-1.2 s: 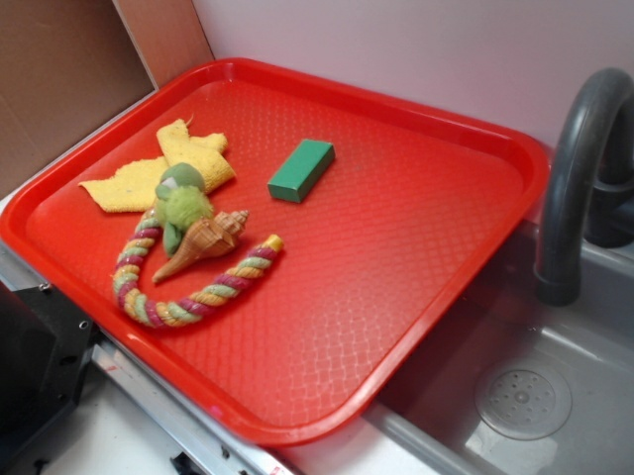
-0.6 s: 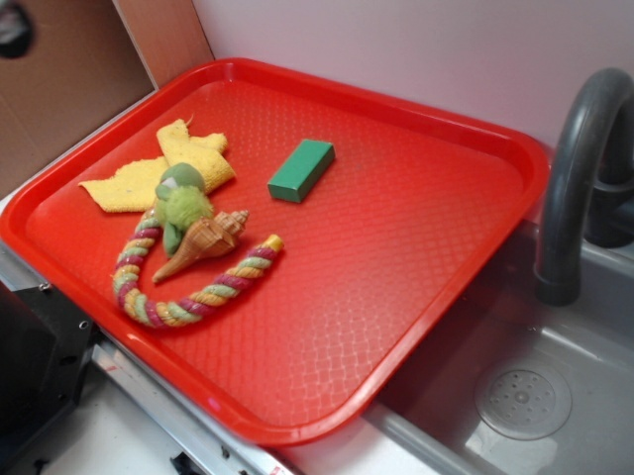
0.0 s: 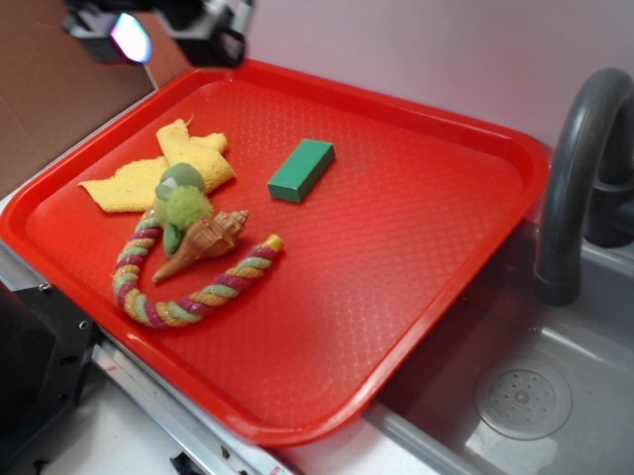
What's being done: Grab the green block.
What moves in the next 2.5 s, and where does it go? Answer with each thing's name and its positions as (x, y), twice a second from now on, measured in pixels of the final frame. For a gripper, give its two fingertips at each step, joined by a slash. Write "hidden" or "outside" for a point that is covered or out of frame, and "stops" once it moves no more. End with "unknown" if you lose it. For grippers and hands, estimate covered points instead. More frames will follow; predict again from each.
green block: (301, 170) (301, 170) (300, 171) (295, 166) (275, 138) (260, 116)
robot's right gripper: (143, 62)/(218, 61) (235, 110)/(303, 117) (251, 147)/(316, 158) (285, 174)/(345, 185) (286, 180)/(330, 189) (238, 111)/(280, 122)

